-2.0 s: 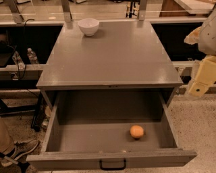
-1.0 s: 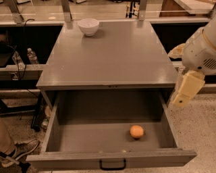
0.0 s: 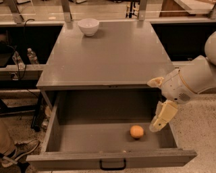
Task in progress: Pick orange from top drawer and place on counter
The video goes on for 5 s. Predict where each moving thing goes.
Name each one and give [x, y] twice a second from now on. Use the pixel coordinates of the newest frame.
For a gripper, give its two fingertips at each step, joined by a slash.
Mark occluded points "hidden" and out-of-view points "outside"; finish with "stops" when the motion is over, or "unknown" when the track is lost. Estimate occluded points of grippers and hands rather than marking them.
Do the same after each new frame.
robot gripper: [148, 83]/[152, 130] [146, 87]/[150, 132] [145, 91]/[148, 134] [144, 95]/[146, 137] [141, 101]/[142, 140] [140, 105]/[140, 142] [139, 107]/[138, 143] [138, 110]/[138, 145] [135, 116]/[134, 142] [132, 121]/[131, 138] [131, 123]/[130, 135]

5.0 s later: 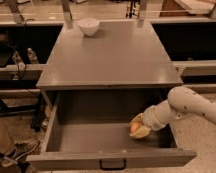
orange: [137, 129] [140, 122] [143, 115] [146, 107] [150, 97] [152, 87] [152, 77] [148, 72] [144, 69] [143, 66] [143, 64]
robot gripper: [131, 123]/[130, 135] [133, 116]/[132, 128] [135, 110]/[135, 122] [138, 101]/[138, 114] [142, 91]/[141, 102] [145, 81]/[143, 92] [144, 70]/[142, 81] [142, 65]/[139, 75] [139, 63]/[135, 70] [138, 60]/[134, 67] [137, 59]/[134, 66]

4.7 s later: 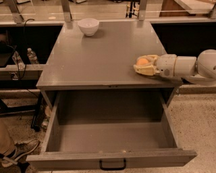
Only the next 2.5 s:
robot gripper: [137, 59]/[134, 66] [137, 59]/[134, 66] [136, 59]/[133, 66] [139, 58]/[131, 71] [144, 52]/[131, 79] [152, 45]/[135, 75]

